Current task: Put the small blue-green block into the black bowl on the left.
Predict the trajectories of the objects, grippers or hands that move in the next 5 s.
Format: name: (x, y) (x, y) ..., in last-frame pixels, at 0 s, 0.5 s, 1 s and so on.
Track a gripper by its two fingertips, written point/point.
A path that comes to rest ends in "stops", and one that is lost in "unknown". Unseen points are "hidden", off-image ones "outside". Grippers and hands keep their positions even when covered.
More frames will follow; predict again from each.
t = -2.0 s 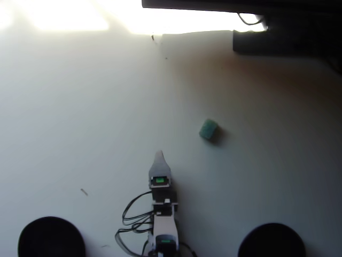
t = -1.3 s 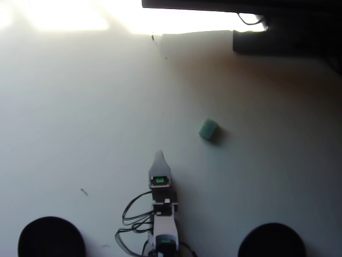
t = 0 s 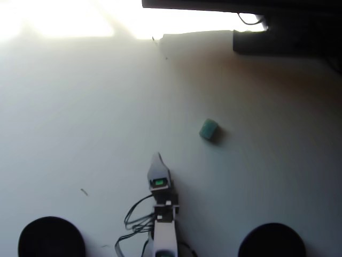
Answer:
small blue-green block: (209, 129) (209, 129) (209, 129) (209, 129) (209, 129) (219, 130) (172, 149) (114, 165) (80, 191) (53, 237) (46, 248)
gripper: (160, 148)/(162, 164) (165, 138)/(170, 155) (180, 122)/(188, 140) (192, 128)/(200, 147) (199, 119)/(208, 138) (209, 130)/(211, 134) (174, 150)/(177, 154) (116, 173)/(120, 175) (84, 196)/(89, 197) (60, 240)/(64, 238) (51, 253)/(55, 250)

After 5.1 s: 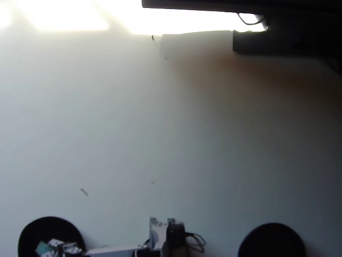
small blue-green block: (45, 249) (61, 255) stops
gripper: (46, 255)/(55, 249) (45, 222)/(61, 217) (112, 155)/(123, 164) (157, 151)/(158, 165) (160, 146)/(160, 158) (159, 146)/(160, 162) stops

